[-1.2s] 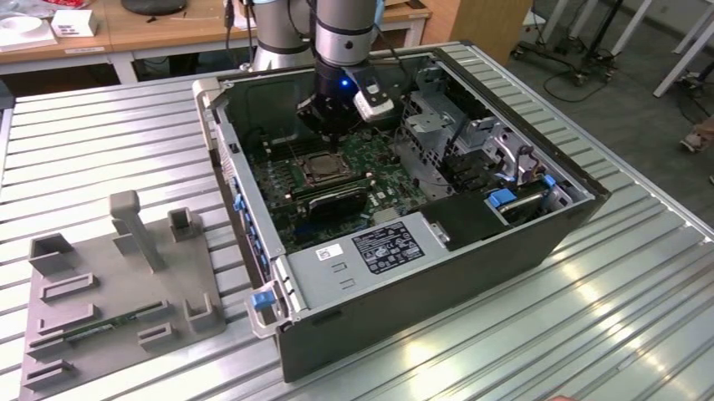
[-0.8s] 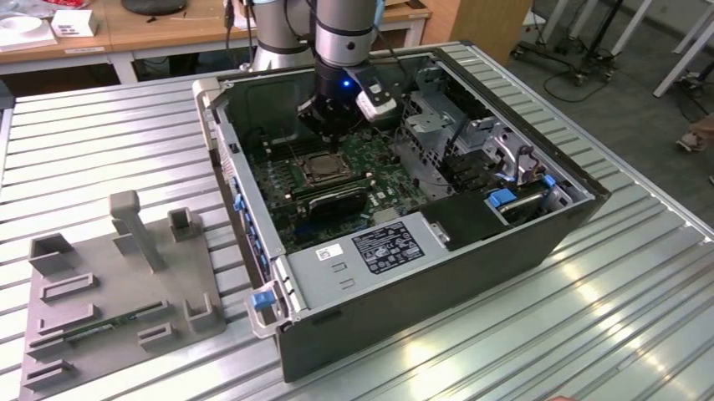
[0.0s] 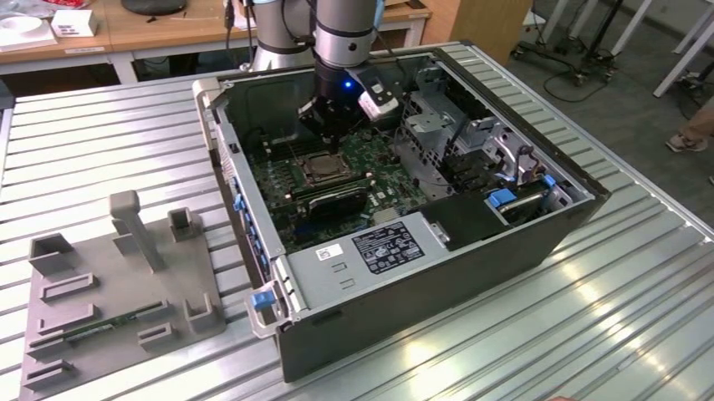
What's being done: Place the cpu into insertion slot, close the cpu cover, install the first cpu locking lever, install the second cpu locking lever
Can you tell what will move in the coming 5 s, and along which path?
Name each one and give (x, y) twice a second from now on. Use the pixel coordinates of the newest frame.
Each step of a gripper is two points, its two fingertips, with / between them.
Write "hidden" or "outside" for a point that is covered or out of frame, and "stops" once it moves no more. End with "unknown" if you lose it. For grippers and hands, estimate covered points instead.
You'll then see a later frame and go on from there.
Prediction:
gripper: (335, 154)/(334, 154) (335, 154)/(334, 154) (335, 154)/(334, 154) (335, 154)/(335, 154) (333, 156)/(333, 156) (326, 158)/(326, 158) (324, 159)/(324, 159) (323, 160)/(323, 160) (319, 161)/(319, 161) (314, 163)/(314, 163) (311, 166)/(311, 166)

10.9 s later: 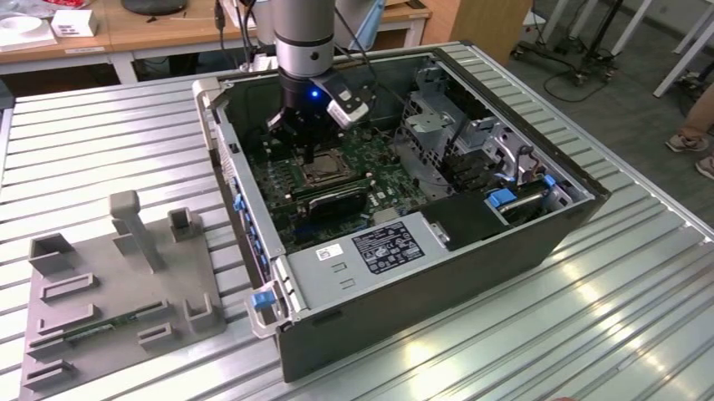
gripper: (311, 163)/(311, 163) (313, 162)/(312, 162) (324, 159)/(324, 159) (327, 158)/(327, 158) (327, 158)/(327, 158) (327, 158)/(327, 158) (325, 159)/(325, 159) (319, 160)/(319, 160) (313, 162)/(313, 162) (307, 164)/(307, 164) (301, 166)/(301, 166)

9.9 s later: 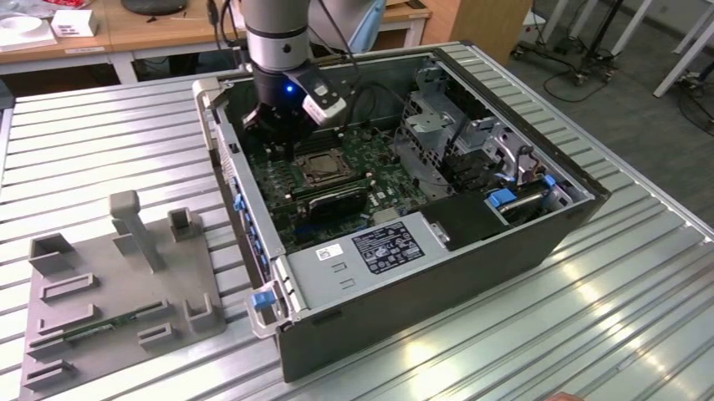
gripper: (291, 162)/(291, 162) (291, 158)/(291, 158) (291, 158)/(291, 158) (291, 158)/(291, 158) (289, 157)/(289, 157) (288, 156)/(288, 156) (286, 154)/(286, 154) (285, 152)/(285, 152) stops

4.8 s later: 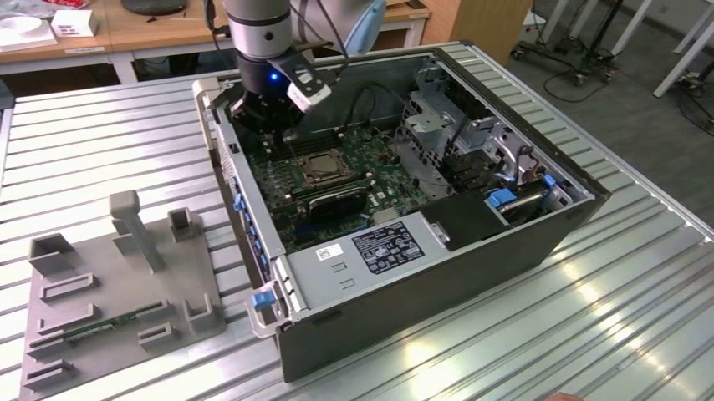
gripper: (282, 150)/(281, 150) (281, 149)/(281, 149) (281, 148)/(281, 148) (281, 146)/(281, 146) (281, 145)/(281, 145) (281, 144)/(281, 144) (281, 143)/(281, 143) (281, 140)/(281, 140) (281, 139)/(281, 139) (284, 138)/(284, 138) (288, 136)/(288, 136)

